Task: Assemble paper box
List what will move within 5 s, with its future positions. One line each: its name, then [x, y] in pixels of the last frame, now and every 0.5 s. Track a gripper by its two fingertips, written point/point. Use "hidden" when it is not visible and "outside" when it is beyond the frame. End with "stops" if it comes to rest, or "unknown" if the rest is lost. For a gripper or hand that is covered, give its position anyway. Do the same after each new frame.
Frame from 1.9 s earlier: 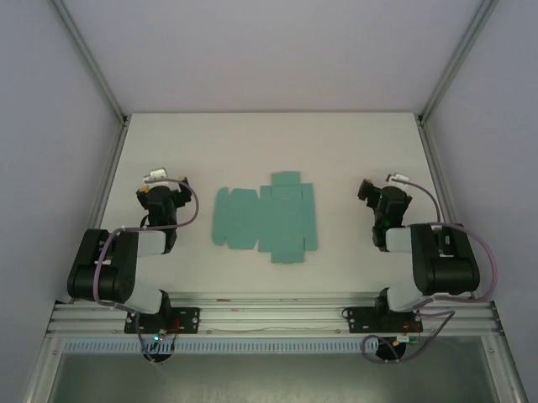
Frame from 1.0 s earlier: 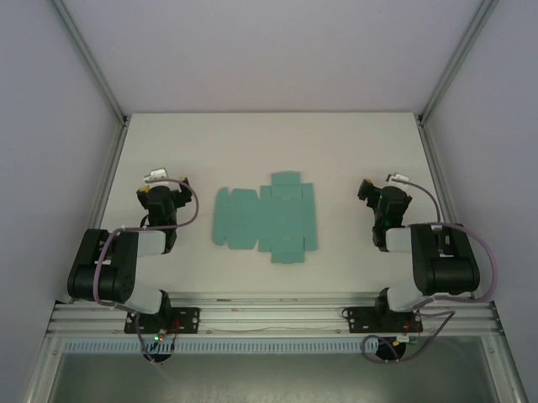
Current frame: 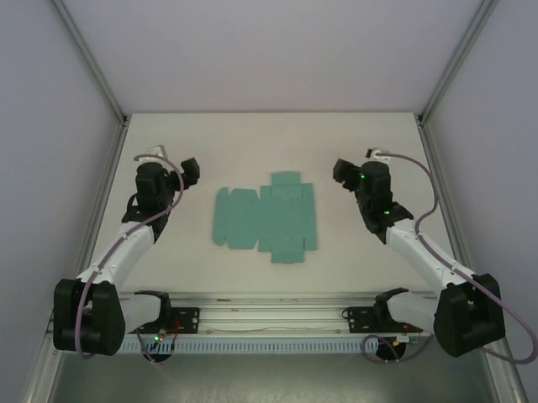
teal paper box: [268, 217] [267, 215] [265, 212] [265, 205] [261, 184] [263, 169] [264, 162] [264, 172] [262, 194] [260, 208] [259, 216]
left gripper: [196, 163]/[193, 165] [218, 185]/[215, 190] [230, 198]/[228, 204] [231, 198]/[230, 201] [229, 181]/[227, 184] [223, 173]/[221, 175] [219, 169]/[217, 171] [227, 170]/[226, 173] [249, 170]/[248, 172] [264, 165]/[264, 167] [273, 159]/[272, 163]
right gripper: [339, 164]/[340, 167] [312, 187]/[314, 192] [298, 199]/[299, 203] [300, 196]/[301, 199] [308, 181]/[309, 184] [309, 175]/[310, 178] [310, 172]/[312, 175] [309, 177]/[310, 180] [301, 190]/[304, 192] [297, 198]/[299, 200] [295, 202]/[297, 204]

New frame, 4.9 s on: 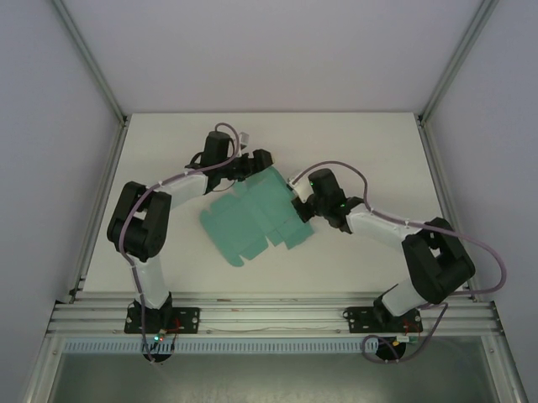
teal paper box: [258, 215] [265, 221] [265, 216] [263, 215] [266, 212] [268, 216] [271, 215] [271, 214] [271, 213] [272, 214] [277, 215]
left gripper: [274, 158]/[273, 161] [266, 165]/[266, 168] [272, 171]/[271, 174] [278, 173]/[277, 175] [260, 176]/[259, 179] [235, 185]/[234, 189] [238, 191]/[237, 193] [244, 193]/[243, 195] [249, 195]/[248, 197] [254, 196]/[253, 198] [244, 189]/[243, 192]

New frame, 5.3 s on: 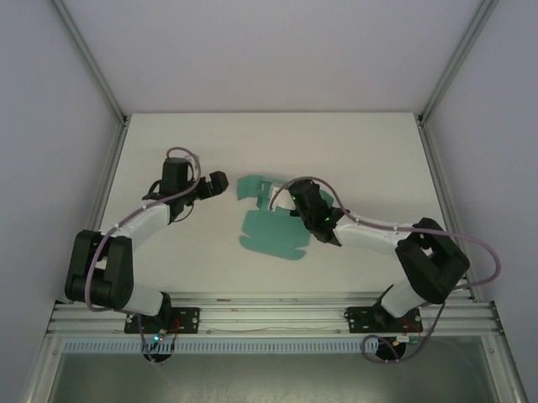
left gripper: [227, 180]/[227, 183] [237, 186]/[237, 190] [247, 193]/[247, 196] [257, 200]/[256, 203] [255, 197]/[261, 206] [253, 195]/[266, 209] [257, 193]/[267, 205] [255, 194]/[265, 204] [239, 195]/[256, 205] [231, 188]/[251, 201] [248, 186]/[261, 197]

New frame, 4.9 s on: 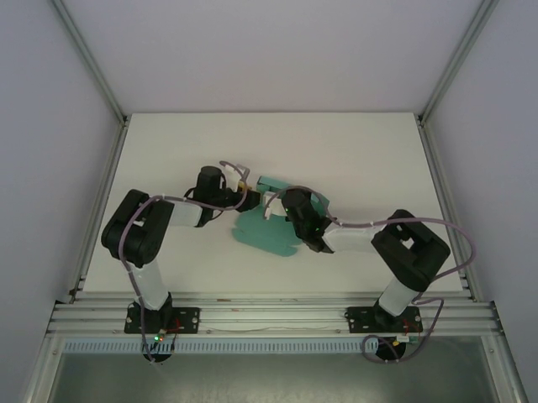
teal paper box: [280, 216] [277, 214] [277, 224] [281, 229] [283, 231] [282, 229] [279, 218] [274, 203] [274, 202] [274, 201] [269, 202]
left gripper: [245, 186]/[261, 198] [261, 187]/[265, 192] [266, 194]/[269, 197] [270, 199]/[273, 201] [272, 201]/[275, 204] [272, 200]/[274, 203] [264, 192]/[267, 194] [254, 181]/[257, 183] [257, 179]/[260, 181] [260, 177]/[263, 179] [250, 177]/[254, 179]
right gripper: [288, 194]/[290, 191] [288, 192]/[289, 190] [286, 198]/[318, 169] [278, 195]/[291, 186] [273, 193]/[274, 196] [273, 193]/[273, 196] [285, 192]/[286, 199] [302, 190]/[304, 206] [306, 192]/[308, 210] [310, 193]/[312, 214] [307, 188]/[308, 205]

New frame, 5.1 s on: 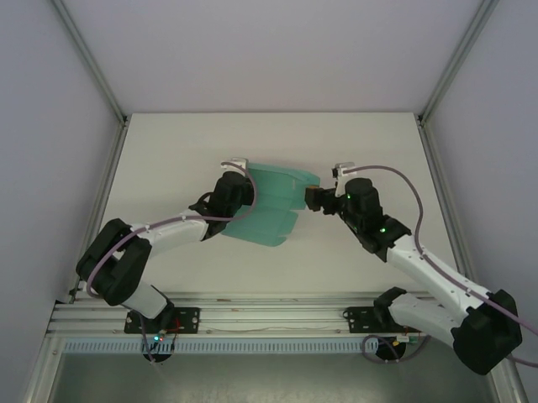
teal paper box: [268, 202] [267, 204] [270, 202] [272, 201] [273, 200] [272, 200] [271, 200] [270, 201] [265, 194] [264, 188] [261, 183]
left gripper: [248, 177]/[251, 180] [247, 179]/[250, 181] [249, 179]/[252, 181] [251, 179]/[254, 181] [251, 178]/[255, 181] [251, 178]/[254, 181] [250, 178]/[253, 181] [248, 179]/[252, 181] [243, 175]/[246, 178] [236, 170]/[240, 172] [229, 165]/[233, 166]
right gripper: [307, 187]/[307, 202] [299, 177]/[299, 192] [302, 180]/[301, 195] [304, 183]/[303, 197] [307, 199]/[306, 212] [307, 202]/[306, 216] [305, 194]/[305, 209] [303, 187]/[303, 202] [296, 194]/[296, 199] [291, 192]/[291, 195] [289, 185]/[289, 188]

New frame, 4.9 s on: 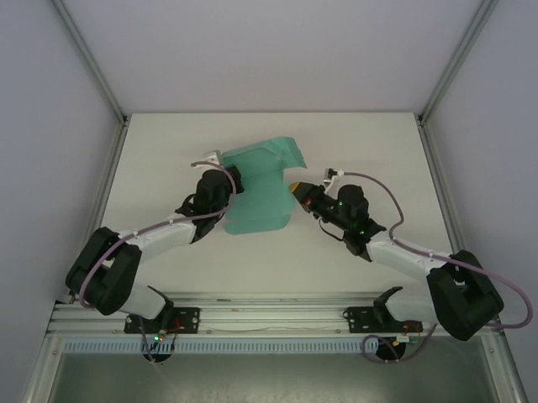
teal paper box: [261, 184] [258, 183] [257, 192] [257, 200] [257, 202] [262, 197] [266, 199] [277, 198] [279, 196] [281, 197] [284, 196]
left gripper: [230, 165]/[234, 167] [228, 164]/[232, 165] [233, 171]/[237, 172] [236, 177]/[240, 178] [240, 178]/[243, 180] [241, 177]/[244, 179] [247, 178]/[250, 180] [253, 179]/[256, 181] [255, 179]/[258, 181] stops
right gripper: [289, 186]/[290, 188] [292, 184]/[293, 187] [312, 185]/[312, 188] [307, 190]/[307, 193] [289, 189]/[289, 193] [280, 184]/[281, 187] [282, 184]/[283, 188] [275, 171]/[277, 173] [275, 168]/[277, 171] [273, 169]/[275, 172] [267, 170]/[269, 173]

